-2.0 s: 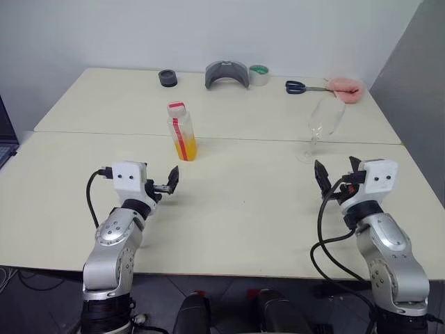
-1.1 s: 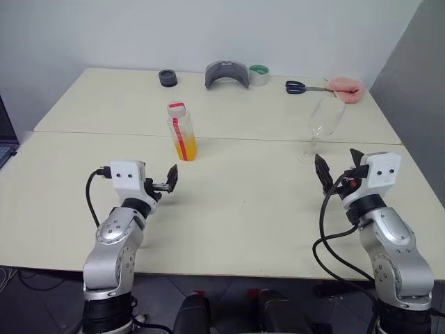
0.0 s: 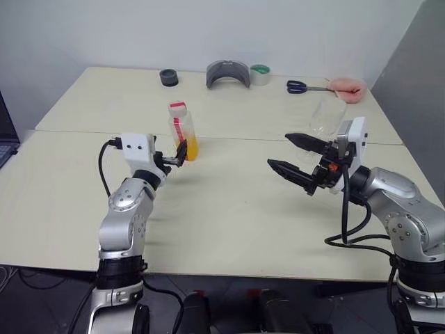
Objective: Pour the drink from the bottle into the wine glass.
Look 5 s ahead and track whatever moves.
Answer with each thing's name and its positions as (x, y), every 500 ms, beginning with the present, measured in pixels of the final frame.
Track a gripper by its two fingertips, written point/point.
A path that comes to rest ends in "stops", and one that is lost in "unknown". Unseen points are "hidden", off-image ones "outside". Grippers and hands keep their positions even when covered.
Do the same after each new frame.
clear bottle with orange drink: (184, 135) (184, 135) (184, 135) (184, 135) (184, 135) (184, 135) (193, 134) (228, 136) (254, 146) (255, 151) (253, 152)
white bottle cap with red stripe: (177, 109) (177, 109) (177, 109) (177, 109) (177, 109) (178, 108) (188, 108) (229, 108) (257, 116) (259, 121) (257, 122)
left gripper: (154, 136)/(186, 139) (161, 126)/(191, 129) (167, 122)/(197, 124) (172, 118)/(202, 121) (175, 117)/(204, 119) (176, 116)/(201, 117) (186, 115)/(203, 116) (226, 117)/(243, 123) (254, 128)/(268, 139) (258, 132)/(271, 143) (260, 131)/(272, 143)
right gripper: (267, 159)/(284, 135) (266, 156)/(285, 132) (267, 155)/(287, 131) (268, 154)/(289, 131) (269, 154)/(291, 132) (270, 155)/(291, 133) (267, 149)/(289, 128) (255, 124)/(280, 106) (247, 120)/(274, 104) (242, 125)/(266, 109) (245, 123)/(259, 110)

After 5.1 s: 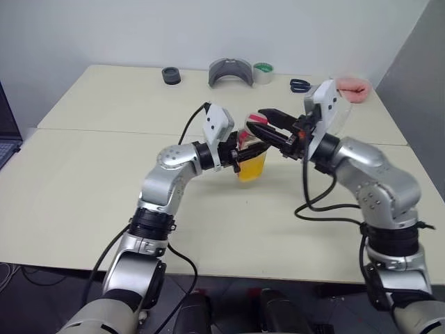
clear bottle with orange drink: (253, 152) (252, 153) (254, 155) (256, 156) (255, 157) (250, 159) (259, 162) (260, 158) (261, 155) stops
left gripper: (260, 131)/(272, 143) (263, 135)/(273, 148) (265, 137)/(274, 152) (268, 139)/(277, 154) (267, 139)/(277, 154) (264, 141)/(271, 158) (273, 143)/(281, 160) (273, 140)/(282, 155) (275, 138)/(283, 154) stops
right gripper: (246, 122)/(258, 110) (242, 124)/(257, 107) (238, 126)/(259, 106) (234, 126)/(258, 106) (241, 122)/(253, 109) (236, 130)/(236, 113) (275, 135)/(284, 103) (240, 122)/(264, 98) (248, 120)/(261, 108) (252, 122)/(265, 104) (258, 125)/(270, 100)

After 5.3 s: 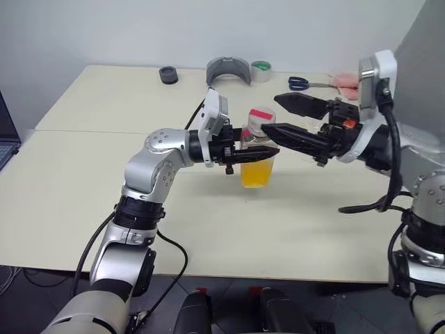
white bottle cap with red stripe: (261, 119) (263, 117) (265, 116) (266, 116) (268, 112) (267, 107) (264, 107) (240, 122) (239, 122) (239, 121) (236, 120)
right gripper: (261, 126)/(273, 97) (239, 128)/(256, 99) (235, 129)/(253, 99) (242, 119)/(253, 101) (246, 114)/(254, 98) (245, 111)/(253, 92) (245, 110)/(257, 84) (245, 112)/(259, 81) (250, 102)/(257, 87) (255, 94)/(259, 86) (257, 96)/(258, 93)

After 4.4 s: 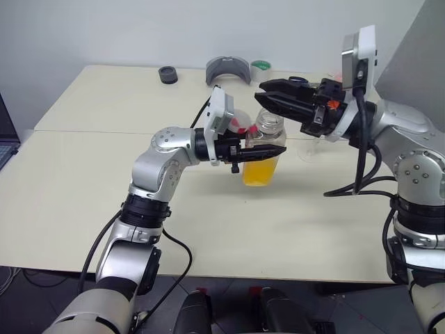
clear bottle with orange drink: (264, 148) (264, 148) (244, 135) (200, 124) (157, 129) (144, 139) stops
white bottle cap with red stripe: (239, 121) (239, 121) (221, 117) (180, 114) (138, 124) (125, 137) (125, 140) (126, 140) (129, 152) (136, 175) (151, 181)
left gripper: (279, 133)/(287, 149) (279, 133)/(287, 149) (251, 117)/(264, 130) (197, 106)/(216, 111) (148, 110)/(168, 111) (133, 120)/(153, 121) (132, 122)/(152, 123) (130, 121)/(154, 122) (126, 126)/(159, 127) (123, 134)/(159, 134) (116, 153)/(152, 153)
right gripper: (254, 95)/(259, 85) (257, 94)/(257, 90) (261, 105)/(261, 102) (255, 135)/(256, 131) (255, 152)/(256, 149) (260, 161)/(265, 152) (257, 170)/(272, 148) (254, 172)/(272, 144) (252, 172)/(271, 145) (249, 173)/(268, 146) (252, 177)/(272, 152)

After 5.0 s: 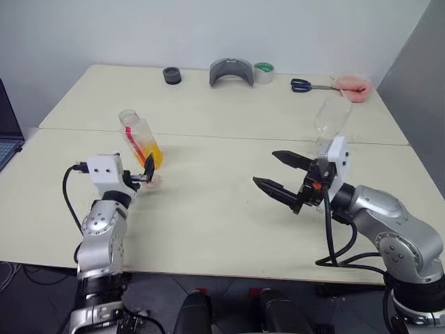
clear wine glass: (327, 129) (327, 129) (321, 127) (321, 127) (322, 127) (281, 120) (234, 124) (231, 135) stops
left gripper: (116, 153)/(152, 153) (150, 165)/(179, 174) (197, 164)/(216, 186) (202, 150)/(221, 172) (204, 153)/(223, 174) (180, 170)/(203, 189) (150, 188)/(179, 204) (142, 185)/(173, 199) (125, 170)/(158, 180) (103, 156)/(138, 162) (98, 142)/(132, 148)
right gripper: (252, 177)/(272, 152) (284, 180)/(309, 165) (298, 157)/(330, 153) (302, 139)/(332, 137) (308, 138)/(322, 137) (270, 133)/(276, 132) (227, 139)/(233, 136) (223, 155)/(234, 146) (248, 175)/(259, 153) (263, 172)/(273, 142) (261, 159)/(274, 129)

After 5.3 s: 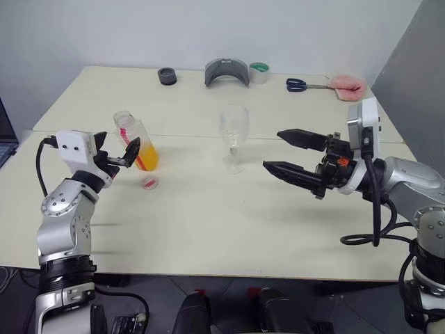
clear bottle with orange drink: (136, 142) (136, 142) (136, 141) (136, 140) (133, 141) (136, 140) (153, 128) (187, 91) (198, 89) (204, 91) (206, 94)
left gripper: (107, 131)/(140, 137) (117, 125)/(148, 131) (130, 124)/(148, 128) (130, 122)/(148, 127) (126, 133)/(155, 140) (132, 137)/(158, 145) (148, 126)/(165, 133) (183, 91)/(196, 101) (195, 85)/(202, 101) (202, 82)/(203, 101) (206, 83)/(203, 103)
right gripper: (263, 163)/(277, 134) (264, 160)/(280, 131) (266, 163)/(282, 134) (268, 155)/(286, 127) (268, 153)/(288, 126) (267, 154)/(286, 127) (268, 150)/(289, 124) (266, 145)/(295, 120) (262, 142)/(292, 118) stops

